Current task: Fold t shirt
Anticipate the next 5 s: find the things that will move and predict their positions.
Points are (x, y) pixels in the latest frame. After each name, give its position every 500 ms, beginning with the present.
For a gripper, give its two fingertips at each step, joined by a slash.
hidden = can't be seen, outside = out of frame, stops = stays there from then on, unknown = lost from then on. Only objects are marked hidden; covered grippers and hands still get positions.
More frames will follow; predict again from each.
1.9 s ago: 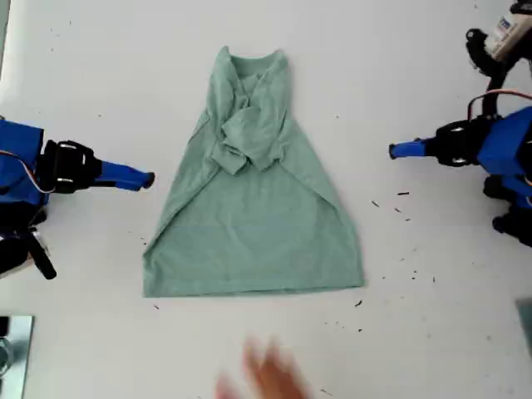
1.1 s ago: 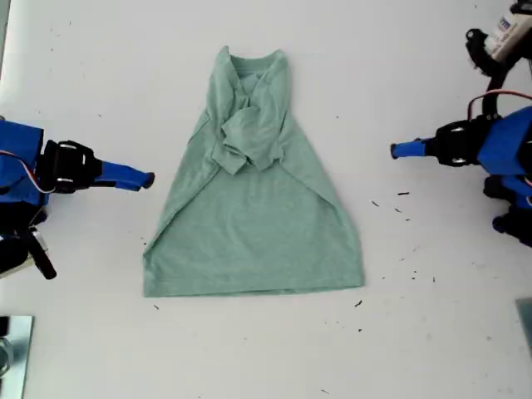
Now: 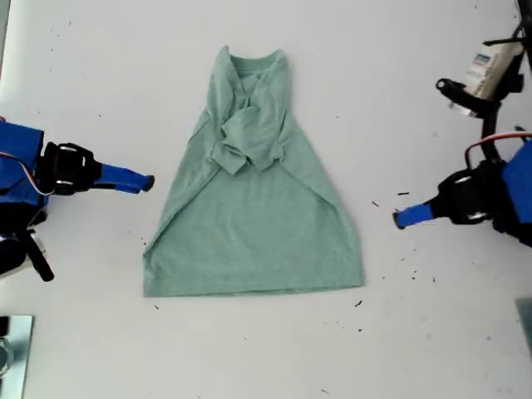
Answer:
green t-shirt: (252, 197) (252, 197) (254, 198) (264, 199) (263, 198) (255, 197) (254, 196) (254, 196) (254, 196) (253, 196) (247, 195)
robot's left gripper: (144, 190)/(149, 189) (145, 186)/(149, 184) (145, 186)/(150, 184) (145, 188)/(150, 186) (144, 190)/(150, 188) (142, 192)/(143, 192) (139, 201)/(139, 201) (132, 196)/(132, 196) (153, 234)/(162, 235) (161, 246)/(187, 252) (161, 258)/(163, 258)
robot's right gripper: (407, 215)/(401, 216) (381, 235)/(350, 245) (367, 237)/(357, 240) (373, 229)/(372, 229) (330, 234)/(330, 234) (297, 258)/(273, 272) (380, 196)/(367, 201) (414, 186)/(412, 186) (412, 184)/(409, 185) stops

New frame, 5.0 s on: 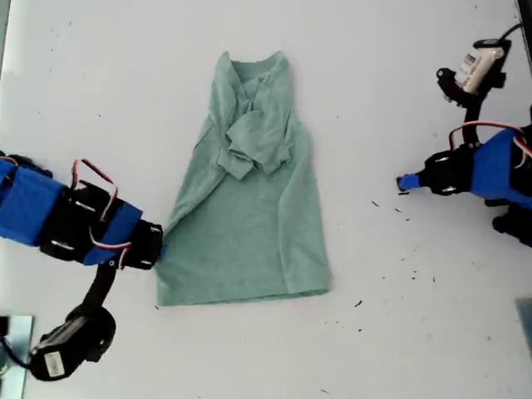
robot's left gripper: (161, 258)/(163, 258) (183, 239)/(183, 239) (153, 239)/(180, 245) (157, 247)/(181, 250) (151, 247)/(152, 248) (219, 238)/(220, 239) (257, 253)/(274, 261) (221, 244)/(240, 252) (129, 219)/(134, 218) (132, 230)/(137, 230) (199, 279)/(224, 288)
robot's right gripper: (410, 183)/(407, 183) (410, 182)/(407, 183) (410, 182)/(407, 183) (410, 182)/(407, 183) (409, 182)/(406, 182) (409, 182)/(407, 182) (409, 182)/(407, 182) (409, 182)/(406, 182) (409, 182)/(407, 182) (408, 198)/(394, 202) (321, 251)/(285, 270)

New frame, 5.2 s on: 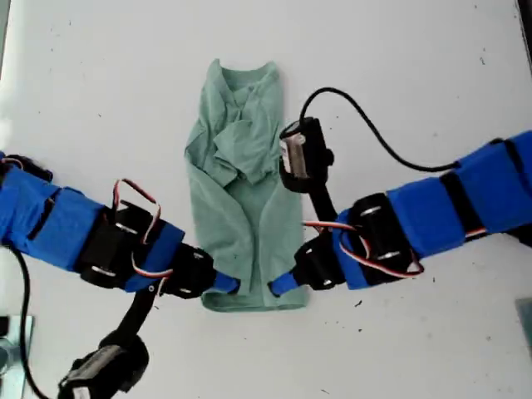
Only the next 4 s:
green t-shirt: (246, 190) (244, 197) (240, 225) (237, 241) (232, 210) (227, 180) (224, 161) stops
robot's left gripper: (201, 280)/(228, 289) (218, 292)/(230, 297) (226, 342)/(226, 343) (220, 354)/(220, 355) (212, 188)/(213, 188) (167, 124)/(181, 116) (130, 128)/(134, 119) (145, 178)/(150, 173) (145, 172)/(151, 167)
robot's right gripper: (317, 260)/(281, 278) (305, 278)/(287, 287) (310, 296)/(309, 297) (292, 273)/(291, 274) (248, 132)/(247, 132) (268, 75)/(228, 88) (373, 40)/(337, 40) (421, 137)/(409, 134) (425, 133)/(415, 133)

